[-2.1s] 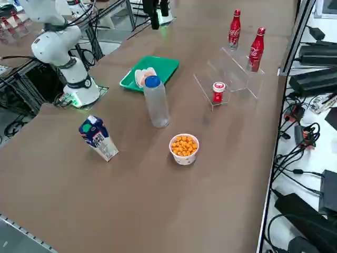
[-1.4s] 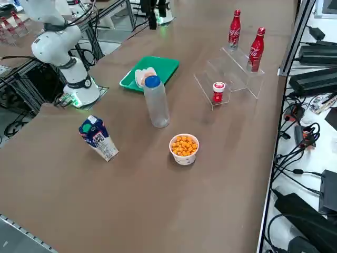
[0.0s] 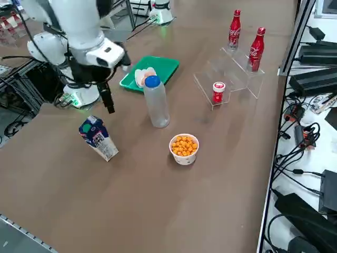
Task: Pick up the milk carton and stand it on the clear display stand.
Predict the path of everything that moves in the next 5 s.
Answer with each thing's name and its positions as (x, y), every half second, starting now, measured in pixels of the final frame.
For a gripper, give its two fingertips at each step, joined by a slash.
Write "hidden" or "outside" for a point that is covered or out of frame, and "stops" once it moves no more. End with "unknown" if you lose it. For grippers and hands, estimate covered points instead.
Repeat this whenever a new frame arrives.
blue and white milk carton: (98, 138) (98, 138) (98, 138) (98, 138) (98, 138) (98, 138) (99, 136) (103, 127) (108, 118) (142, 93) (186, 64)
gripper: (112, 112)/(106, 95) (102, 120)/(92, 106) (98, 124)/(85, 112) (97, 129)/(84, 117) (98, 130)/(85, 119) (101, 134)/(87, 123) (100, 135)/(89, 126) (98, 133)/(93, 129) (106, 117)/(101, 112) (144, 83)/(140, 79) (192, 55)/(188, 51)

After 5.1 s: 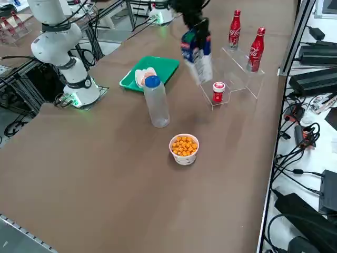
blue and white milk carton: (197, 56) (208, 47) (215, 44) (219, 47) (222, 50) (224, 53) (226, 54) stops
gripper: (200, 48)/(196, 44) (214, 32)/(212, 29) (220, 37)/(218, 33) (222, 40)/(219, 37) (225, 43)/(223, 41) (228, 47)/(225, 44) (230, 48)/(227, 45) (235, 48)/(229, 41) (240, 42)/(232, 35) (237, 35)/(230, 28) (227, 22)/(221, 15)

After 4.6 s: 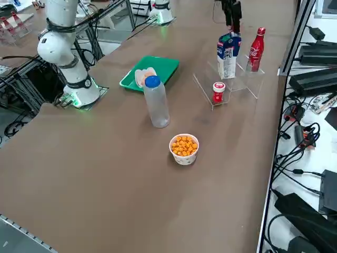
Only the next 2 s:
gripper: (236, 32)/(229, 25) (221, 20)/(217, 13) (203, 19)/(202, 10) (178, 28)/(182, 17) (162, 32)/(170, 20)

